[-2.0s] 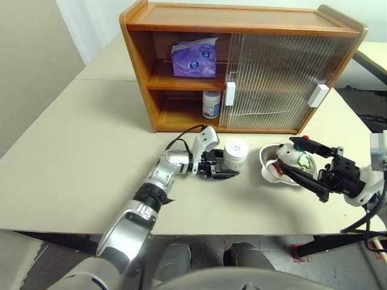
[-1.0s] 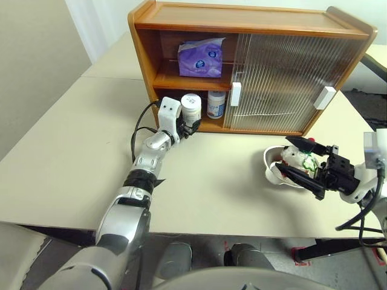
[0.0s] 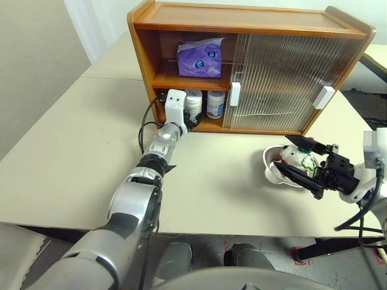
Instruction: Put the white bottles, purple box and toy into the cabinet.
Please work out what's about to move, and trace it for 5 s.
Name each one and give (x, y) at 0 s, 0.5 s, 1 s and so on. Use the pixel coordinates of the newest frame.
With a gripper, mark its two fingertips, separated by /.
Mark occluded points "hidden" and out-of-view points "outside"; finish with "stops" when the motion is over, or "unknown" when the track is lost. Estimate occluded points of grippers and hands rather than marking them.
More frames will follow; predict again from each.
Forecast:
left gripper: (184, 109)/(203, 112) (183, 109)/(202, 112) (183, 109)/(201, 112) (178, 110)/(202, 115) (178, 112)/(200, 118) (184, 121)/(203, 133) (206, 110)/(222, 127) (244, 106)/(245, 110) (255, 102)/(255, 105) (249, 98)/(250, 100) (242, 93)/(244, 95)
right gripper: (284, 135)/(273, 162) (285, 135)/(273, 162) (285, 135)/(273, 162) (285, 136)/(273, 162) (285, 137)/(273, 162) (294, 123)/(276, 144) (302, 124)/(285, 143) (302, 126)/(286, 145) (300, 128)/(284, 147) (297, 129)/(282, 149) (296, 129)/(281, 150)

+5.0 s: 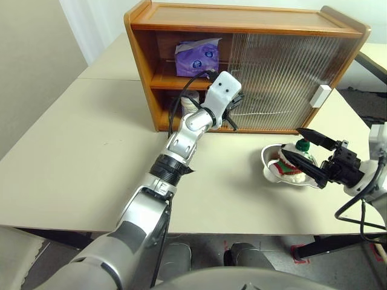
ribbed glass sliding door: (276, 83) (271, 82) (257, 82) (237, 82) (220, 82) (203, 81) (193, 81) (189, 81) (191, 80) (196, 79) (201, 77)
ribbed glass sliding door with crack: (284, 83) (281, 82) (278, 82) (275, 83) (275, 83) (275, 83) (277, 83) (277, 82) (280, 82) (286, 83) (293, 83)
white plush toy with green hat: (293, 161) (290, 159) (288, 158) (286, 158) (285, 158) (285, 158) (287, 158) (286, 158) (289, 160) (293, 163) (298, 166)
steel bowl with ears: (290, 165) (287, 163) (285, 162) (283, 161) (282, 161) (283, 161) (284, 162) (284, 162) (286, 164) (291, 166) (295, 169)
left gripper: (242, 93)/(244, 95) (237, 92)/(239, 94) (224, 92)/(226, 94) (208, 92)/(210, 94) (195, 92)/(197, 93) (180, 90)/(182, 92) (168, 89)/(170, 91) (164, 89)/(166, 90) (167, 93)/(170, 98) (175, 104)/(181, 117) (183, 115)/(193, 137)
right gripper: (296, 129)/(281, 150) (294, 129)/(280, 150) (293, 127)/(278, 149) (291, 127)/(277, 150) (288, 127)/(275, 149) (284, 128)/(272, 150) (284, 127)/(272, 149) (285, 127)/(272, 148) (294, 123)/(282, 142) (316, 116)/(308, 128) (338, 108)/(335, 113)

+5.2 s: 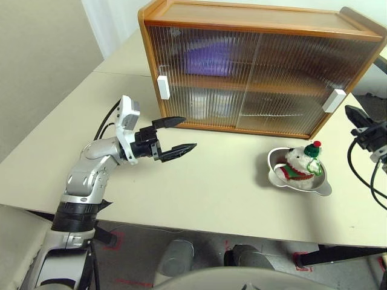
ribbed glass sliding door: (203, 76) (204, 76) (204, 76) (205, 76) (208, 76) (208, 76) (208, 76) (209, 76) stops
ribbed glass sliding door with crack: (295, 83) (297, 83) (294, 83) (284, 83) (276, 82) (264, 81) (253, 80) (243, 79) (232, 77) (224, 76) (223, 75)
left gripper: (186, 119)/(197, 144) (186, 123)/(196, 149) (184, 125)/(195, 151) (184, 125)/(194, 152) (184, 125)/(196, 151) (185, 119)/(197, 145) (186, 112)/(198, 137) stops
right gripper: (346, 105)/(345, 108) (352, 99)/(350, 101) (340, 99)/(338, 102) (328, 97)/(326, 100) (317, 97)/(316, 99) (306, 94)/(304, 97) (294, 92)/(293, 94) (284, 90)/(283, 93) (273, 89)/(272, 91) (266, 90)/(264, 93) (264, 95)/(263, 98)

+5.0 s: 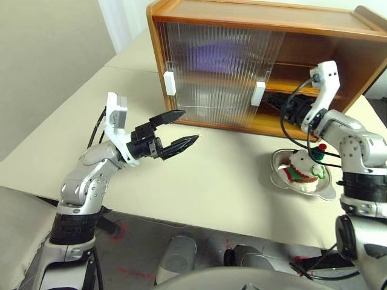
white plush toy with green hat: (304, 170) (306, 171) (307, 171) (308, 171) (308, 170) (311, 137) (314, 98) (314, 69) (308, 66) (300, 65) (292, 65)
right gripper: (264, 95)/(263, 98) (282, 113)/(278, 118) (301, 129)/(293, 137) (320, 146)/(309, 157) (317, 149)/(313, 153) (327, 111)/(325, 115) (340, 67)/(337, 71) (340, 41)/(337, 45) (333, 44)/(330, 48) (321, 57)/(317, 61) (309, 66)/(303, 70)

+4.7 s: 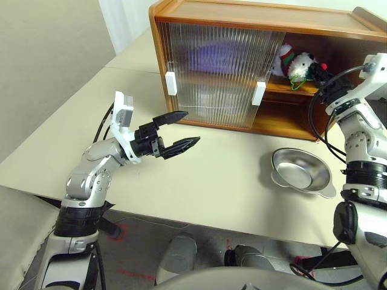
steel bowl with ears: (302, 172) (301, 171) (303, 172) (307, 175) (305, 174) (305, 175) (305, 175) (304, 174) (299, 174) (297, 167) (286, 134)
right gripper: (313, 64)/(309, 68) (307, 67)/(299, 71) (316, 66)/(296, 70) (322, 92)/(303, 102) (335, 154)/(326, 162) (342, 192)/(341, 194) (333, 190)/(331, 191) (321, 188)/(320, 189) (320, 190)/(319, 191) (320, 182)/(319, 184) (303, 150)/(302, 151)

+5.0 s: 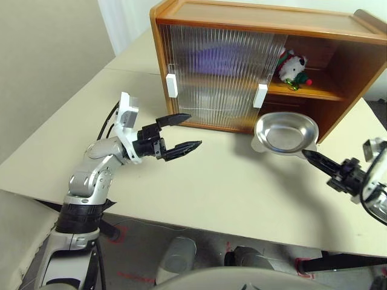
steel bowl with ears: (286, 134) (288, 124) (289, 115) (289, 111) (289, 110) (289, 109) (289, 109) (290, 110) (285, 109) stops
right gripper: (303, 150)/(302, 151) (300, 139)/(299, 140) (296, 128)/(295, 129) (292, 122)/(290, 123) (291, 120)/(290, 122) (291, 117)/(290, 119) (291, 115)/(287, 124) (282, 130)/(279, 133) (258, 121)/(256, 122) (242, 98)/(240, 99) (237, 93)/(235, 95)

